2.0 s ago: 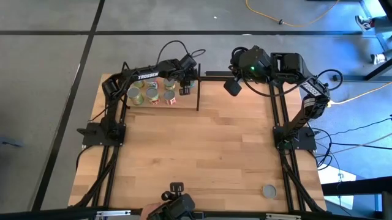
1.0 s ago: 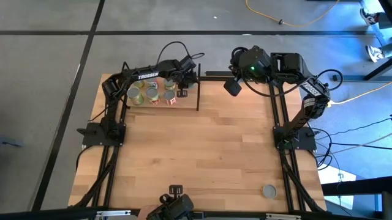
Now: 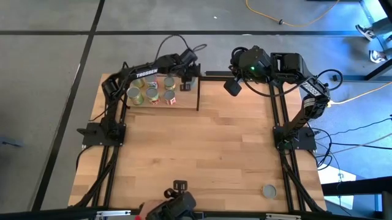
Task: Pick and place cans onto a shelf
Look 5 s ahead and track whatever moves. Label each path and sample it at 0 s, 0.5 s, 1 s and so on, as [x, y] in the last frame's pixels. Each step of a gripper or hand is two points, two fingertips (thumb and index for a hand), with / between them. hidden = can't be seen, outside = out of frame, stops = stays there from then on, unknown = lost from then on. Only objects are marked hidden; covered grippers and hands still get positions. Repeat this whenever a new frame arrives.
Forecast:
hand on the left: [167, 205]/[163, 200] [164, 201]/[157, 196] [165, 200]/[158, 195] [164, 203]/[158, 198] [164, 206]/[157, 201] [162, 211]/[155, 206] outside outside outside outside outside
robot's left gripper: [191, 77]/[191, 79] [189, 76]/[189, 78] [191, 79]/[191, 81] [188, 82]/[188, 84] [187, 87]/[187, 89] [188, 83]/[188, 85] [190, 77]/[190, 79] [184, 67]/[184, 70] [178, 70]/[177, 73] stops
robot's right gripper: [230, 67]/[230, 67] [230, 67]/[230, 67] [229, 66]/[229, 66] [229, 66]/[229, 66] [229, 66]/[229, 66] [229, 66]/[229, 66] [233, 68]/[233, 68] [230, 101]/[230, 101] [247, 117]/[247, 117] [249, 146]/[250, 146] [253, 153]/[253, 152]

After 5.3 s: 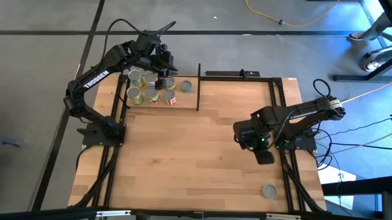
robot's left gripper: [177, 71]/[177, 74] [178, 76]/[178, 79] [177, 86]/[177, 88] [179, 92]/[178, 94] stops
robot's right gripper: [257, 159]/[257, 158] [258, 165]/[257, 163] [258, 180]/[258, 180] [264, 183]/[265, 179] [270, 186]/[271, 183] [270, 186]/[271, 182] [270, 187]/[271, 184] [269, 187]/[270, 183] [269, 186]/[270, 183] [269, 185]/[269, 184] [254, 180]/[254, 180]

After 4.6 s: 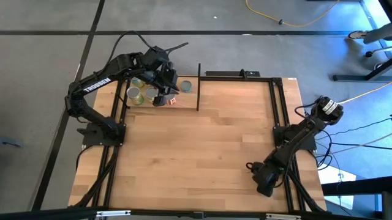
short orange-labelled can: hidden [236, 169] [217, 156] [194, 145] [187, 146] stops
robot's left gripper: [179, 92]/[178, 94] [178, 89]/[178, 92] [177, 90]/[176, 93] [177, 90]/[176, 93] [177, 90]/[176, 93] [176, 91]/[176, 93] [164, 97]/[164, 100] [166, 118]/[165, 120] [181, 139]/[180, 142] [181, 147]/[180, 149] [184, 151]/[183, 153]
robot's right gripper: [268, 184]/[268, 184] [250, 178]/[250, 178] [223, 152]/[223, 152] [198, 140]/[198, 140] [191, 140]/[192, 139] [190, 137]/[190, 136] [203, 130]/[203, 128] [216, 123]/[216, 121] [251, 107]/[251, 105] [260, 102]/[259, 99] [258, 103]/[257, 100]

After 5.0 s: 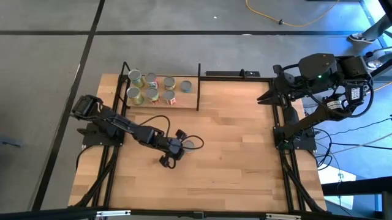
robot's left gripper: [184, 151]/[183, 153] [185, 150]/[184, 152] [185, 151]/[183, 153] [185, 149]/[184, 150] [185, 147]/[185, 147] [192, 129]/[192, 129] [188, 109]/[188, 109] [187, 104]/[187, 104] stops

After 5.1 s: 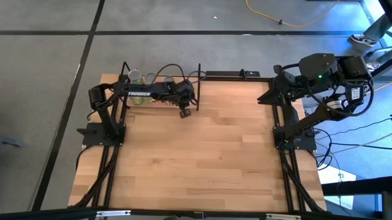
robot's left gripper: [189, 103]/[189, 104] [188, 102]/[188, 103] [189, 102]/[189, 103] [191, 100]/[191, 101] [198, 97]/[198, 98] [185, 93]/[185, 93] [152, 86]/[152, 87] [124, 95]/[124, 95] [115, 102]/[115, 102] [125, 106]/[125, 106] [140, 111]/[140, 111]
robot's right gripper: [258, 103]/[257, 101] [258, 103]/[257, 101] [258, 103]/[257, 100] [258, 103]/[257, 101] [266, 101]/[265, 98] [268, 99]/[268, 98] [282, 95]/[282, 95] [279, 102]/[279, 102] [287, 107]/[287, 106] [287, 111]/[286, 111] [269, 120]/[269, 120]

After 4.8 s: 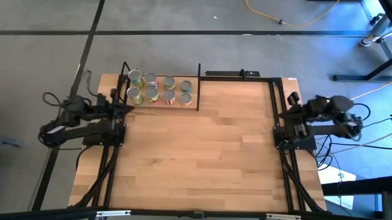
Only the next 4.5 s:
robot's left gripper: [134, 107]/[134, 107] [147, 116]/[147, 116] [153, 119]/[153, 119] [156, 120]/[156, 120] stops
robot's right gripper: [278, 115]/[278, 115] [259, 125]/[259, 124] [250, 130]/[249, 130] [246, 133]/[246, 133] stops

